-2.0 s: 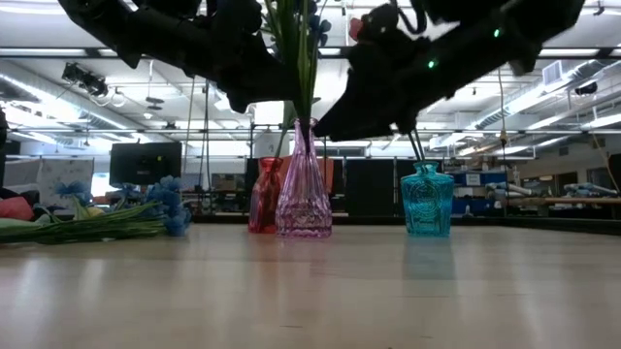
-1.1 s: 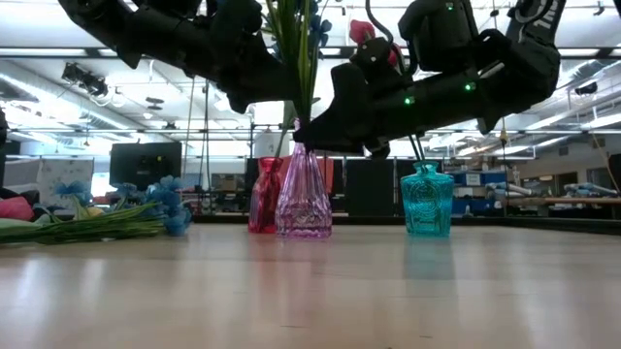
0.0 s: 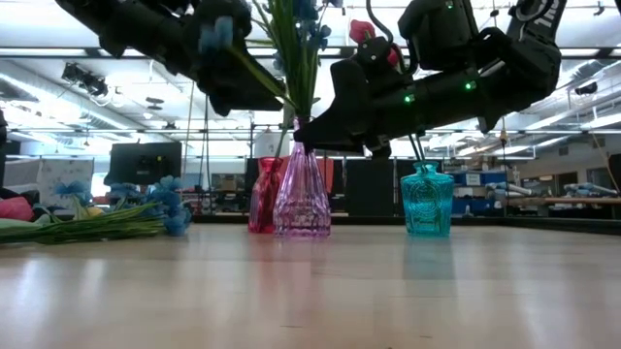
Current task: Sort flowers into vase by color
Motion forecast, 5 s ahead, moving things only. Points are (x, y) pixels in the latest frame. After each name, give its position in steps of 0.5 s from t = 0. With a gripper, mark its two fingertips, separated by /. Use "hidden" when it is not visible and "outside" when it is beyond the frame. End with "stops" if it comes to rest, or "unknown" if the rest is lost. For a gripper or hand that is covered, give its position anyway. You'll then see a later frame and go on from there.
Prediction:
blue flower bunch: (295, 54) (296, 55) (296, 55) (299, 55) (301, 55) (302, 59) (302, 66) (303, 78) (302, 78) (299, 77) (298, 75)
robot's left gripper: (283, 106)/(284, 92) (263, 95)/(263, 82) (254, 71)/(256, 53) (285, 59)/(292, 50) (288, 60)/(292, 56) (293, 61)/(295, 58) (294, 80)/(295, 78) (292, 102)/(293, 100) (292, 95)/(296, 82) (261, 90)/(263, 78) (198, 104)/(196, 82)
robot's right gripper: (297, 136)/(304, 142) (296, 136)/(302, 141) (295, 134)/(302, 140) (295, 133)/(302, 139) (295, 132)/(302, 138) (295, 132)/(302, 138) (294, 135)/(300, 141) (294, 136)/(300, 142) (294, 142)/(305, 152) (292, 141)/(306, 153) (319, 113)/(332, 125)

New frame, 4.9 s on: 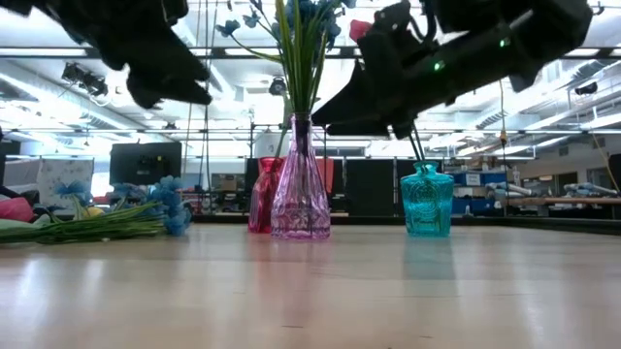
blue flower bunch: (105, 218) (105, 218) (105, 218) (106, 219) (114, 210) (143, 163) (173, 115) (181, 52) (200, 15) (231, 9) (261, 3)
pink-red tulip: (10, 217) (10, 217) (10, 217) (8, 220) (9, 216) (24, 184) (46, 149) (76, 159) (66, 217) (66, 220) (66, 224)
yellow tulip: (50, 226) (50, 226) (50, 226) (52, 226) (54, 226) (56, 226) (61, 228) stops
robot's left gripper: (212, 99)/(209, 77) (83, 167)/(89, 152) (21, 220)/(25, 219) (41, 224)/(41, 226) (42, 248)/(38, 253) (85, 215)/(85, 215) (128, 134)/(128, 133) (161, 79)/(162, 78) (202, 15)/(203, 15) outside outside
robot's right gripper: (313, 120)/(328, 131) (373, 94)/(371, 115) (391, 81)/(385, 102) (384, 67)/(380, 91) (384, 66)/(379, 91) (385, 67)/(379, 90) (392, 48)/(385, 75) (390, 40)/(384, 70) (384, 41)/(381, 69) (383, 44)/(381, 72) (366, 61)/(373, 91)

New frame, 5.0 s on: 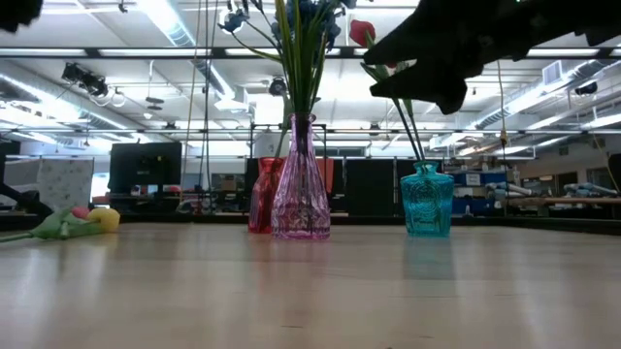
purple glass vase: (301, 183) (301, 183) (298, 183) (292, 183) (288, 181) (286, 178) stops
blue flower bunch: (298, 75) (298, 75) (297, 75) (293, 74) (288, 69) (287, 63) (287, 60) stops
blue flower bunch: (261, 3) (275, 12) (289, 8) (288, 7) (285, 7) (285, 8) (286, 12) (289, 19) (292, 31) (294, 38) (295, 43)
robot's left gripper: outside outside outside outside outside outside outside (283, 14)/(283, 14) (288, 42)/(289, 42) (286, 48)/(286, 48) (285, 85)/(286, 84)
robot's right gripper: (366, 61)/(373, 91) (350, 84)/(359, 105) (307, 156)/(324, 163) (278, 174)/(308, 176) (274, 180)/(295, 181) stops

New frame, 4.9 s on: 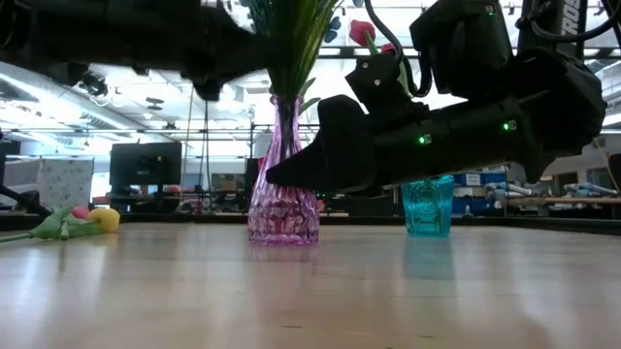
blue flower bunch: (290, 57) (290, 56) (289, 55) (277, 56) (277, 57) (281, 60) (283, 57) (286, 55) stops
blue flower bunch: (294, 42) (297, 47) (299, 50) (283, 53) (283, 55) (287, 55) (290, 53) (293, 51) (295, 48) (296, 47) (291, 50)
robot's left gripper: (286, 75)/(286, 74) (284, 96)/(284, 95) (285, 88)/(285, 84) (275, 79)/(274, 65) (275, 76)/(274, 61) (280, 79)/(280, 66) (286, 73)/(285, 59) (283, 68)/(278, 51) (289, 52)/(283, 33) (285, 62)/(278, 42) (251, 71)/(239, 50)
robot's right gripper: (272, 177)/(294, 182) (273, 177)/(294, 182) (272, 176)/(294, 183) (271, 181)/(296, 189) (272, 183)/(298, 191) (276, 184)/(303, 191) (279, 199)/(312, 201) (291, 137)/(323, 151) (271, 87)/(292, 112) (275, 102)/(286, 114) (278, 109)/(288, 120)

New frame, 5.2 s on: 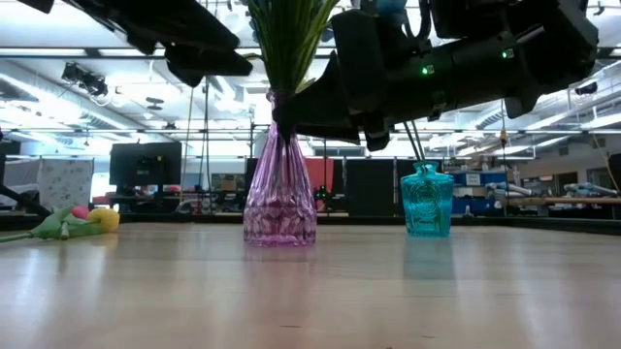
pink-red tulip: (66, 224) (66, 224) (66, 224) (66, 224) (66, 224) (66, 224) (66, 224) (78, 220) (115, 167) (155, 71) hidden
yellow tulip: (62, 228) (62, 228) (62, 228) (62, 228) (62, 228) (62, 228) (63, 228) (73, 227) (88, 225) (93, 224) (93, 224)
robot's left gripper: (249, 68)/(236, 46) (139, 34)/outside (16, 104)/outside (61, 156)/(90, 128) (42, 213)/(82, 200) (52, 235)/(92, 223) (52, 244)/(91, 235) (73, 234)/(79, 233) (102, 198)/(102, 198) (160, 67)/(161, 67) outside
robot's right gripper: (278, 112)/(289, 123) (302, 96)/(318, 112) (418, 83)/(419, 100) (487, 121)/(464, 145) (546, 114)/(495, 137) (575, 111)/(508, 136) (599, 110)/(519, 138) (591, 110)/(516, 138) (567, 112)/(504, 140) (478, 42)/(457, 73) outside/(465, 1)

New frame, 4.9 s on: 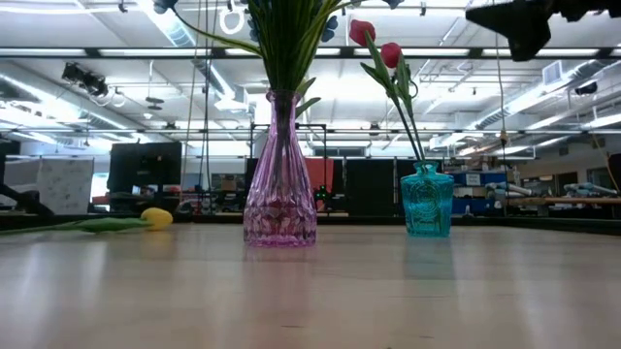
pink-red tulip: hidden hidden hidden hidden hidden hidden (358, 3) hidden hidden (453, 12) (446, 34)
robot's right gripper: outside/(467, 17) outside outside outside outside outside outside outside outside outside (429, 29)/(428, 31)

